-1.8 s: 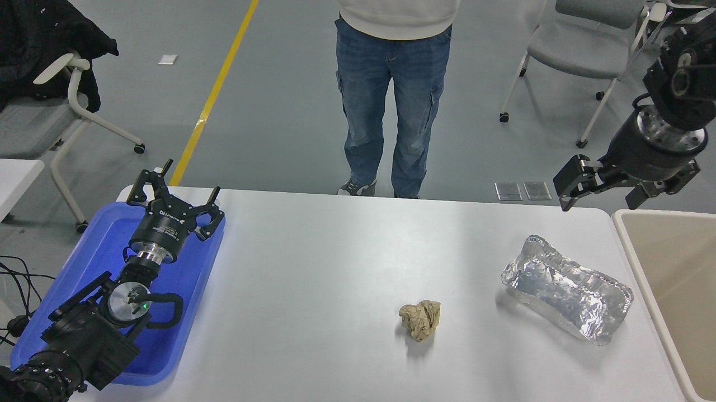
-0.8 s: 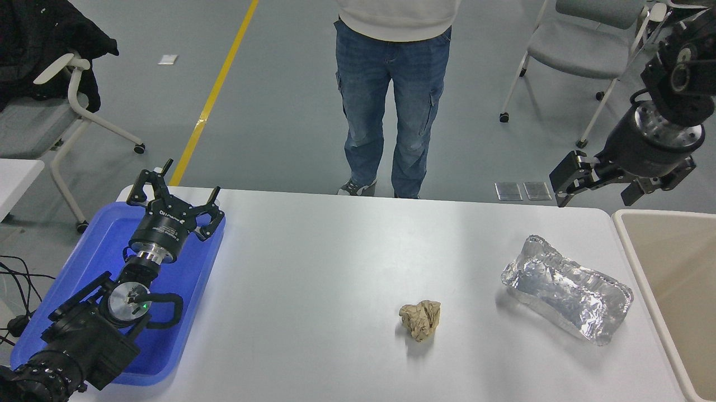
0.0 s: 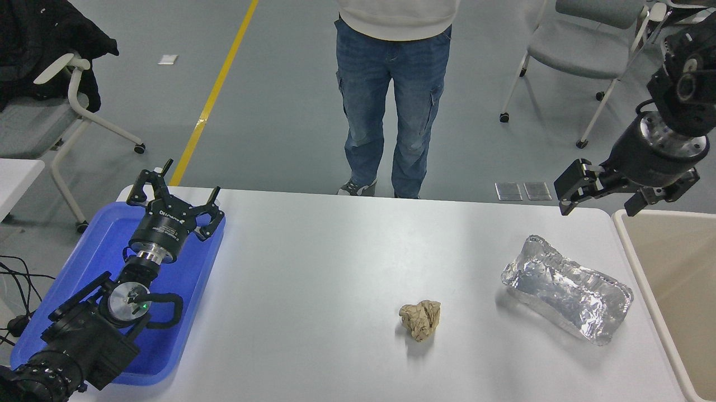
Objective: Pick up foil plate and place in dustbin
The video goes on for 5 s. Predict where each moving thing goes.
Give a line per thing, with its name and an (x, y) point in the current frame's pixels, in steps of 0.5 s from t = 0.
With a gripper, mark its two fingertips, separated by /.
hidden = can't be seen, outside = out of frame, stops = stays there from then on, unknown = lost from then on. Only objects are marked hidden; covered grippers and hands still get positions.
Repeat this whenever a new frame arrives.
aluminium foil tray: (566, 289) (566, 289) (566, 289) (566, 289) (566, 289) (566, 289) (566, 289) (562, 290) (551, 288) (554, 251) (596, 230)
robot's right gripper: (569, 209)/(631, 211) (582, 215)/(644, 221) (619, 247)/(682, 261) (637, 280)/(695, 302) (629, 295)/(681, 324) (600, 306)/(647, 332) (592, 315)/(620, 331) (601, 324)/(601, 324) (595, 324)/(595, 324) (614, 274)/(614, 274) (659, 228)/(659, 228)

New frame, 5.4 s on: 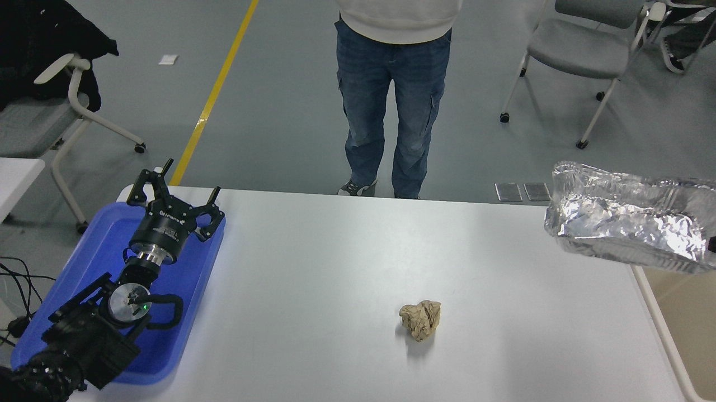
aluminium foil tray: (634, 218) (714, 195) (715, 226) (715, 246) (715, 264) hidden hidden hidden hidden hidden hidden
robot's right gripper: outside outside outside outside outside outside outside outside outside (682, 274)/outside (612, 224)/(677, 234)

